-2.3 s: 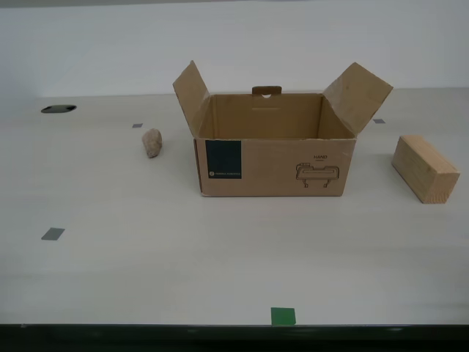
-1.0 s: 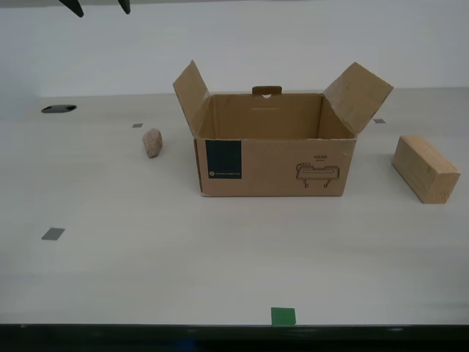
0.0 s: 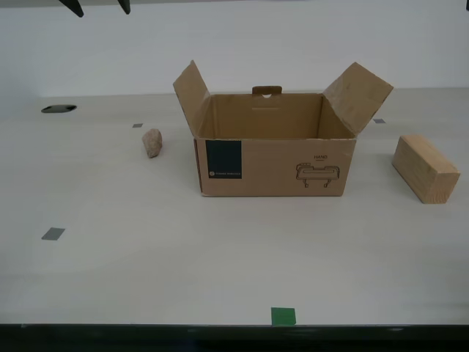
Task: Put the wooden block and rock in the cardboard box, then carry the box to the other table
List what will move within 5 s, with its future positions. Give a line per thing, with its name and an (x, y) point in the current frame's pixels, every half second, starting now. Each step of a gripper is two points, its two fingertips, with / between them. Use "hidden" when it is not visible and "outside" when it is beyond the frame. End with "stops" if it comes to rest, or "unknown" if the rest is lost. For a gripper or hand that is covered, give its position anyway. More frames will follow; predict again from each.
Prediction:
left gripper: (81, 16)/(128, 13) (81, 17)/(128, 14) (81, 17)/(128, 14) (81, 17)/(128, 14) (81, 17)/(128, 14) (81, 17)/(128, 14) (82, 17)/(129, 14) (87, 24)/(133, 22) (96, 36)/(140, 34) (105, 48)/(147, 47) (111, 70)/(152, 69)
right gripper: outside (454, 85)/(468, 87) (451, 87)/(468, 88) (445, 94)/(468, 95) (439, 103)/(468, 104) (433, 105)/(468, 106) (431, 103)/(468, 104) (427, 110)/(468, 112) (423, 124)/(467, 125) (418, 137)/(466, 139) (415, 139)/(464, 141)

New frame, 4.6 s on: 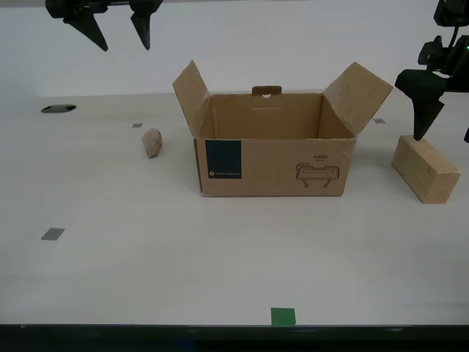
left gripper: (106, 51)/(148, 49) (112, 74)/(153, 74) (118, 98)/(158, 98) (124, 122)/(163, 123) (126, 137)/(165, 136) (127, 139)/(166, 139) (128, 139)/(166, 138) (128, 139)/(166, 138) (129, 139)/(167, 138) (131, 137)/(169, 135) (135, 131)/(172, 130)
right gripper: (417, 140)/(466, 142) (415, 139)/(464, 141) (413, 138)/(461, 140) (410, 136)/(459, 139) (409, 136)/(457, 138) (408, 143)/(456, 145) (408, 159)/(456, 162) (400, 154)/(447, 158) (399, 156)/(446, 159) (400, 166)/(449, 168) (395, 160)/(443, 161)

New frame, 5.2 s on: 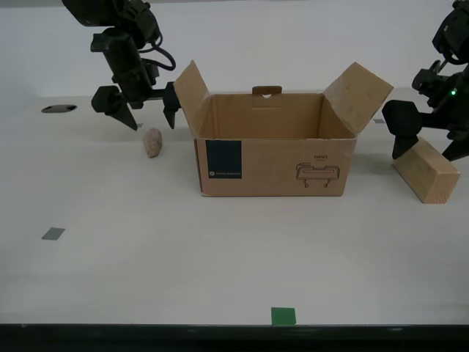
small brownish rock: (152, 143) (152, 143) (152, 143) (152, 143) (152, 143) (152, 143) (152, 143) (151, 143) (150, 143) (149, 134) (146, 108)
left gripper: (136, 130)/(173, 128) (136, 142)/(173, 141) (136, 145)/(172, 145) (136, 145)/(172, 145) (135, 147)/(172, 147) (134, 149)/(171, 148) (136, 149)/(168, 149) (140, 150)/(163, 149) (144, 149)/(159, 150) (143, 139)/(159, 140) (140, 113)/(157, 113)
right gripper: (394, 158)/(442, 160) (392, 165)/(443, 163) (389, 166)/(441, 163) (391, 172)/(443, 168) (393, 172)/(443, 167) (395, 172)/(443, 166) (398, 172)/(440, 164) (401, 172)/(437, 163) (402, 172)/(435, 162) (403, 171)/(436, 161) (406, 164)/(439, 154)

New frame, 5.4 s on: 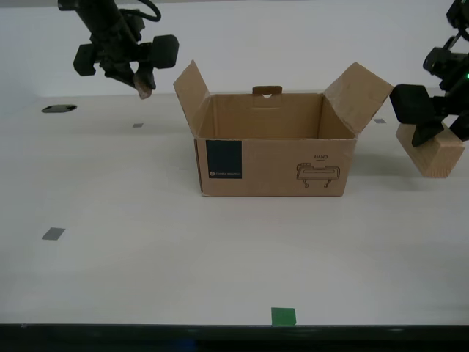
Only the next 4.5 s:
small brownish rock: (143, 84) (132, 49) (130, 26) hidden hidden hidden (229, 16) (231, 26) (232, 33) (231, 32)
wooden block: (429, 142) (439, 59) (442, 3) (419, 2) (396, 2) (372, 7) (348, 12) (334, 26) (329, 34) (335, 33)
left gripper: (136, 88)/(154, 89) (125, 52)/(145, 53) (122, 29)/(143, 30) outside outside outside (222, 10)/(243, 9) (225, 23)/(243, 19) (227, 30)/(244, 26) (226, 29)/(243, 26)
right gripper: (414, 146)/(448, 136) (426, 64)/(460, 55) outside outside outside outside (330, 4)/(358, 0) (321, 21)/(348, 14) (317, 32)/(344, 24) (321, 33)/(349, 25)

